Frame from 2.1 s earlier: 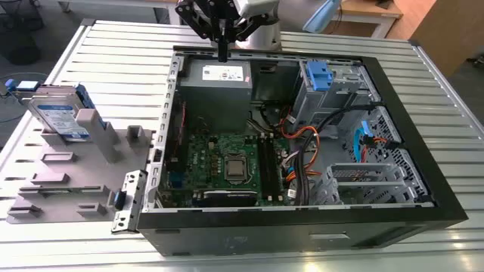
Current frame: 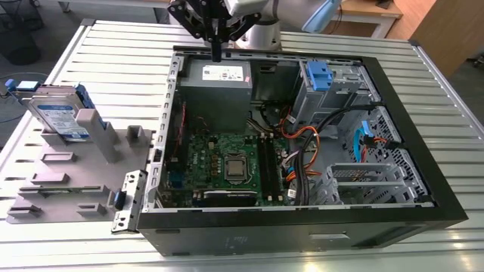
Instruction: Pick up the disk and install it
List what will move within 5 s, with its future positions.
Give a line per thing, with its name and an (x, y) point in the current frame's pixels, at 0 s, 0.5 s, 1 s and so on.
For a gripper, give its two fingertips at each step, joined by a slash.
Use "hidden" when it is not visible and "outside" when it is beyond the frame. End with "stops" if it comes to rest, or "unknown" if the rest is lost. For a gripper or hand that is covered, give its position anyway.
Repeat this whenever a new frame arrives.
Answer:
gripper: (217, 59)/(217, 59) (213, 59)/(212, 59) (209, 59)/(208, 59) (205, 59)/(205, 59) (201, 59)/(200, 59) (196, 59)/(196, 59) (191, 58)/(191, 58) (187, 58)/(187, 58) (183, 58)/(183, 58) (180, 58)/(180, 58) (176, 58)/(176, 58)

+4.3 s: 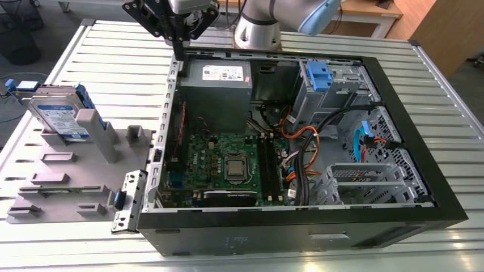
gripper: (181, 58)/(181, 58) (178, 58)/(178, 58) (173, 58)/(173, 58) (169, 58)/(168, 58) (164, 58)/(164, 58) (161, 58)/(161, 58) (158, 58)/(158, 58) (153, 57)/(153, 57) (146, 57)/(146, 57) (140, 57)/(139, 57) (134, 57)/(133, 57)

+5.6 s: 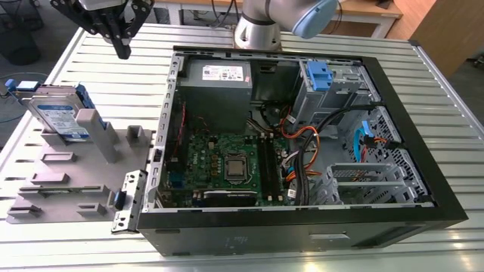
gripper: (126, 57)/(125, 57) (118, 57)/(118, 57) (110, 57)/(110, 57) (101, 57)/(101, 57) (92, 57)/(91, 57) (82, 57)/(81, 57) (72, 58)/(71, 58) (64, 59)/(64, 59) (56, 60)/(56, 60) (50, 62)/(50, 62) (45, 64)/(45, 64)

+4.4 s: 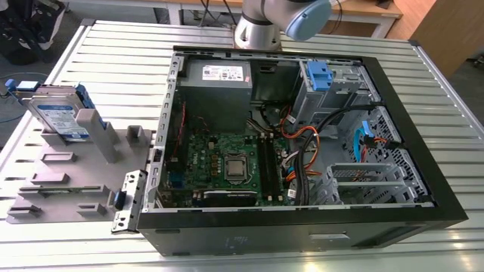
gripper: (51, 62)/(51, 62) (46, 64)/(45, 64) (43, 66)/(43, 66) (42, 68)/(42, 68) (42, 71)/(41, 71) (41, 74)/(41, 74) (41, 78)/(41, 78) (42, 82)/(42, 82) (43, 85)/(42, 85) stops

